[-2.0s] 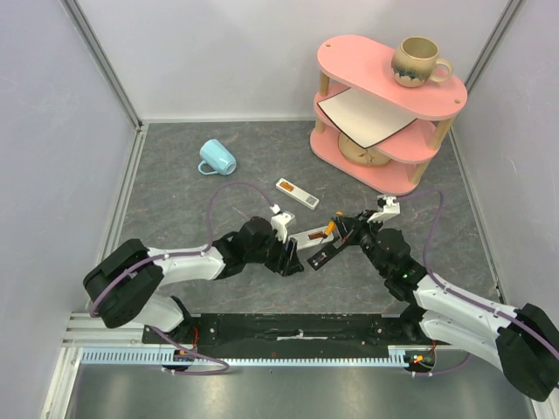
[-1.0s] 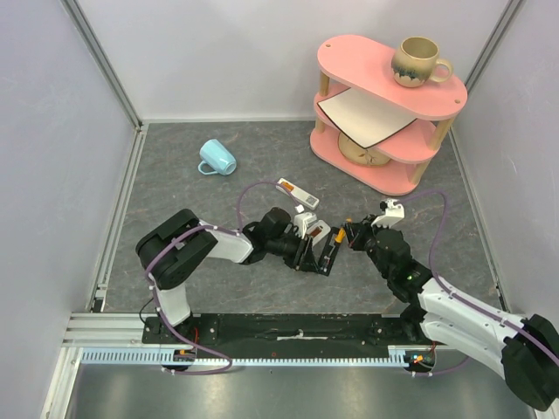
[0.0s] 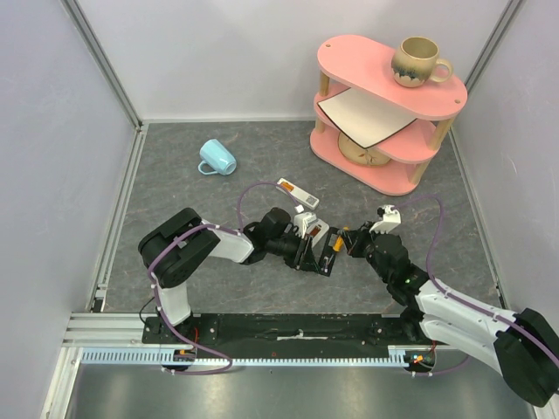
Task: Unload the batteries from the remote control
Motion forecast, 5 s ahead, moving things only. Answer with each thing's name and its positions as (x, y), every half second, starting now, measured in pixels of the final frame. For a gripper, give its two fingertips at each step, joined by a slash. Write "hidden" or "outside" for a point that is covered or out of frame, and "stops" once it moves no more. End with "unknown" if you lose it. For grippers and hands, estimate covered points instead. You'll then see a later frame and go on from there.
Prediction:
black battery: (328, 263) (326, 264) (326, 271) (329, 285) stops

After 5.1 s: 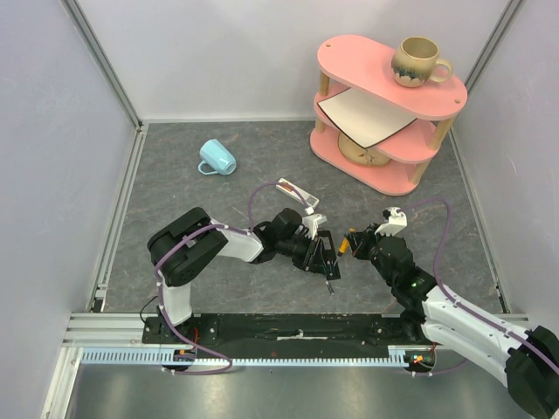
robot's left gripper: (325, 272)/(328, 273) (323, 270)/(329, 273) (321, 269)/(327, 272) (321, 270)/(325, 272) (323, 270)/(325, 272) (325, 271)/(327, 272) (319, 256)/(327, 261) (286, 233)/(302, 240) (286, 194)/(306, 199) (285, 189)/(304, 192) (293, 190)/(311, 194)

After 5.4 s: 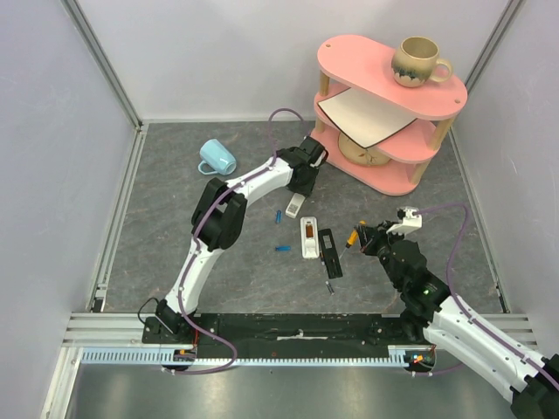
slim white remote control: (300, 195) (283, 208) (282, 264) (289, 279) (291, 282) (290, 283) stops
orange-handled screwdriver: (351, 239) (348, 238) (337, 240) (335, 240) (327, 247) (319, 251) (317, 250) (316, 250) (315, 250) (314, 248) (307, 249)
robot's left gripper: (299, 193)/(307, 196) (283, 192)/(292, 195) (280, 265)/(287, 273) (295, 273)/(302, 285) (286, 276)/(295, 290) (284, 281)/(290, 290) stops
robot's right gripper: (359, 225)/(359, 225) (357, 223)/(357, 223) (340, 225)/(340, 225) (340, 224)/(340, 224) (330, 232)/(330, 232) (319, 238)/(319, 238) (319, 232)/(319, 232) (317, 234)/(317, 234) (315, 234)/(315, 234) (314, 234)/(314, 234) (302, 240)/(302, 240)

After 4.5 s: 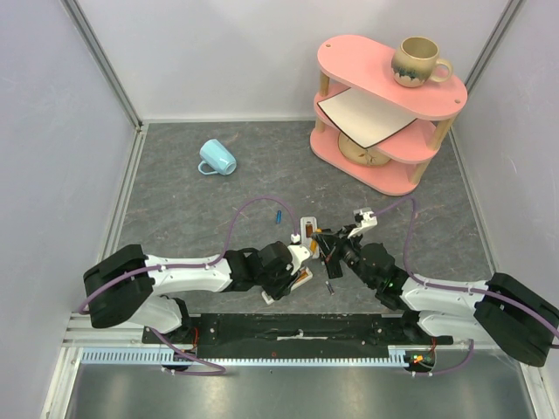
black battery: (329, 286) (329, 286) (339, 288) stops
orange battery: (301, 278) (301, 278) (326, 287) (331, 289) stops
robot's right gripper: (314, 234)/(314, 234) (302, 240)/(302, 240) (302, 240)/(302, 240) (315, 235)/(315, 235) (318, 234)/(318, 234) (316, 234)/(316, 234) (314, 234)/(314, 234) (311, 235)/(311, 235) (310, 234)/(310, 234) (304, 239)/(304, 239) (315, 237)/(315, 237)

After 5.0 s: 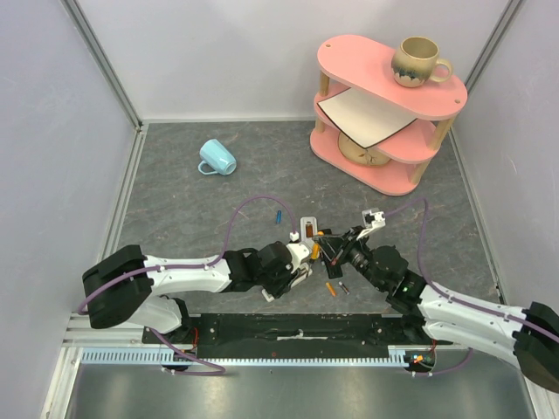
slim white remote control: (287, 282) (289, 281) (299, 272) (284, 240) (260, 229) (240, 229) (234, 232) (235, 235) stops
orange-handled screwdriver: (314, 252) (326, 251) (332, 248) (332, 249) (331, 250) stops
robot's left gripper: (282, 279)/(288, 288) (283, 278)/(290, 287) (293, 270)/(300, 278) (282, 243)/(290, 249) (228, 219)/(239, 219) (228, 228)/(238, 228) (229, 236)/(239, 235) (229, 236)/(239, 235) (225, 236)/(244, 235) (226, 237)/(247, 236) (234, 225)/(256, 226)
robot's right gripper: (317, 236)/(317, 236) (328, 235)/(328, 235) (334, 233)/(334, 233) (336, 234)/(336, 234) (334, 235)/(334, 235) stops

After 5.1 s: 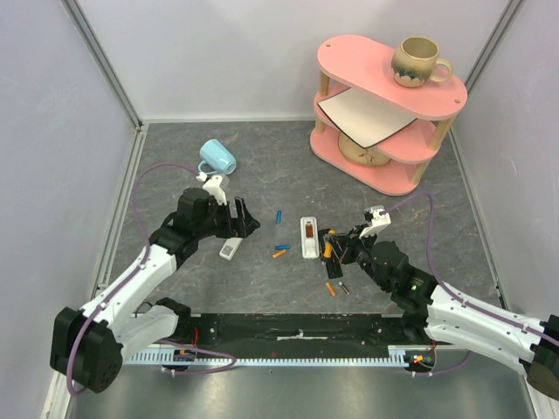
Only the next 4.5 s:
orange-handled screwdriver: (328, 251) (325, 251) (321, 252) (337, 240) (354, 244) (359, 246) (366, 249) (368, 250) hidden hidden
robot's left gripper: (236, 223)/(258, 224) (244, 226)/(266, 231) (251, 232)/(274, 238) (252, 236)/(276, 243) (252, 241)/(275, 248) (252, 243)/(276, 250) (256, 242)/(280, 251) (259, 243)/(282, 252) (262, 245)/(285, 255) (265, 248)/(287, 257)
robot's right gripper: (329, 235)/(329, 235) (327, 235)/(327, 235) (321, 236)/(321, 236) (337, 224)/(337, 224) (354, 233)/(354, 233) (348, 230)/(366, 231) (345, 224)/(370, 223) (342, 240)/(361, 238) (332, 270)/(349, 267) (321, 261)/(335, 260)

